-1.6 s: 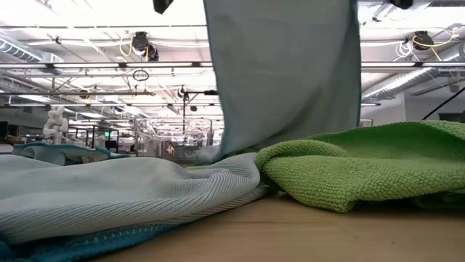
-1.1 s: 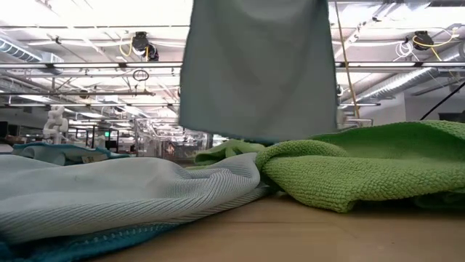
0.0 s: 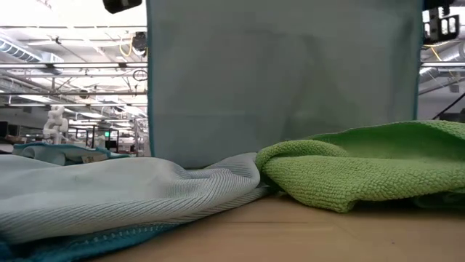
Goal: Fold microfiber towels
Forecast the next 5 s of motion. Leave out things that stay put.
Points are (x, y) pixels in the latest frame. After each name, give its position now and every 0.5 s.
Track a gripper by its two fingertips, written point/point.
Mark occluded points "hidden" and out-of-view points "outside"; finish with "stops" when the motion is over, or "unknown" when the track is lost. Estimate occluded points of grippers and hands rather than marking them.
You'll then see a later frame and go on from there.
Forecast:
pale blue towel with teal trim: (283, 79) (277, 79) (271, 79) (265, 79) (265, 77) (252, 101) (262, 122) (283, 121) (290, 117) (285, 119) (277, 117)
robot's left gripper: outside outside outside outside outside (91, 32)/(91, 31) (143, 81)/(143, 81) (151, 105)/(151, 104) (147, 127)/(147, 127) (138, 125)/(138, 124) (135, 106)/(135, 106)
robot's right gripper: outside outside outside outside outside outside (440, 88)/(440, 88) (418, 68)/(418, 68) (413, 55)/(413, 55) (404, 62)/(404, 62) (397, 68)/(397, 68)

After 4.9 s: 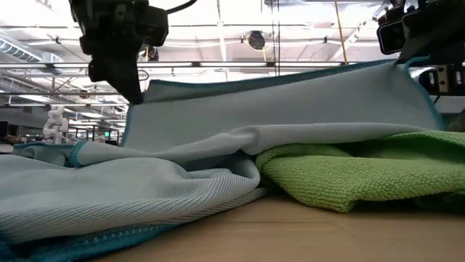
pale blue towel with teal trim: (276, 116) (279, 118) (282, 119) (292, 124) (305, 130) (305, 130) (305, 130) (305, 130) (305, 130) (305, 129) (303, 124)
robot's left gripper: (135, 104)/(135, 104) (140, 121)/(140, 121) (139, 129)/(139, 129) (136, 132)/(137, 132) (141, 131)/(146, 127) (165, 128)/(180, 116) (174, 140)/(196, 118) (182, 165)/(206, 145) (196, 161)/(211, 149) (201, 167)/(208, 161) (197, 141)/(198, 141)
robot's right gripper: (401, 66)/(401, 66) (395, 69)/(395, 69) (394, 66)/(394, 66) (394, 66)/(394, 66) (394, 65)/(394, 65) (393, 66)/(393, 66) (393, 66)/(393, 66) (392, 63)/(392, 63) (392, 63)/(392, 63) (391, 60)/(391, 60) (388, 54)/(388, 54)

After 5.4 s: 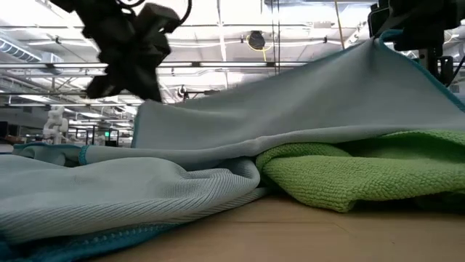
pale blue towel with teal trim: (294, 113) (284, 96) (274, 80) (263, 76) (252, 76) (262, 74) (257, 76) (256, 78) (254, 79) (244, 80) (238, 81)
robot's left gripper: (158, 109)/(158, 109) (149, 63)/(149, 63) outside outside outside outside outside outside outside outside outside
robot's right gripper: (376, 40)/(376, 40) (383, 36)/(383, 36) outside outside outside outside outside outside outside outside outside

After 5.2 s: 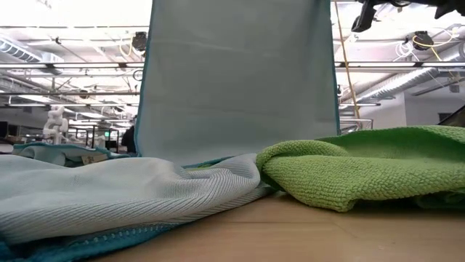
pale blue towel with teal trim: (238, 82) (237, 82) (237, 73) (243, 76) (247, 79) (237, 79) (226, 79) (226, 79) (224, 79) (232, 79) (232, 82)

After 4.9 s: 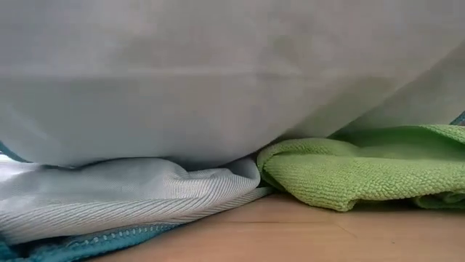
pale blue towel with teal trim: (232, 79) (229, 95) (225, 111) (222, 127) (215, 139) (212, 149) (218, 157) (222, 162) stops
robot's left gripper: outside outside (67, 22)/(67, 20) (73, 65)/(73, 64) (71, 67)/(71, 66) (79, 88)/(79, 87) (85, 95)/(85, 94) (77, 110)/(86, 91) (55, 117)/(75, 97) (79, 128)/(106, 102) (84, 148)/(101, 131)
robot's right gripper: outside outside outside outside (374, 96)/(374, 96) (365, 113)/(365, 114) (364, 123)/(364, 125) (358, 115)/(363, 134) (331, 82)/(340, 107) (329, 85)/(338, 108) (338, 88)/(348, 111)

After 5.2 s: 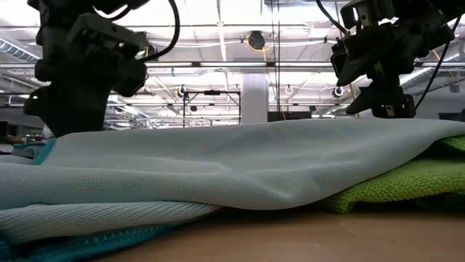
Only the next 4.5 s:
pale blue towel with teal trim: (222, 162) (222, 161) (222, 160) (227, 150) stops
robot's left gripper: (73, 156)/(89, 144) (59, 156)/(74, 143) (73, 137)/(73, 137) (103, 111)/(103, 111) (107, 110)/(107, 110) (111, 107)/(111, 107) (113, 107)/(113, 107) (114, 106)/(114, 106) (116, 106)/(116, 106) (119, 107)/(119, 107)
robot's right gripper: (338, 88)/(348, 111) (337, 89)/(346, 112) (339, 88)/(348, 111) (345, 95)/(354, 117) (347, 113)/(363, 134) (336, 137)/(355, 158) (327, 135)/(342, 153) (325, 133)/(340, 150) (333, 138)/(349, 156) (344, 145)/(360, 162)

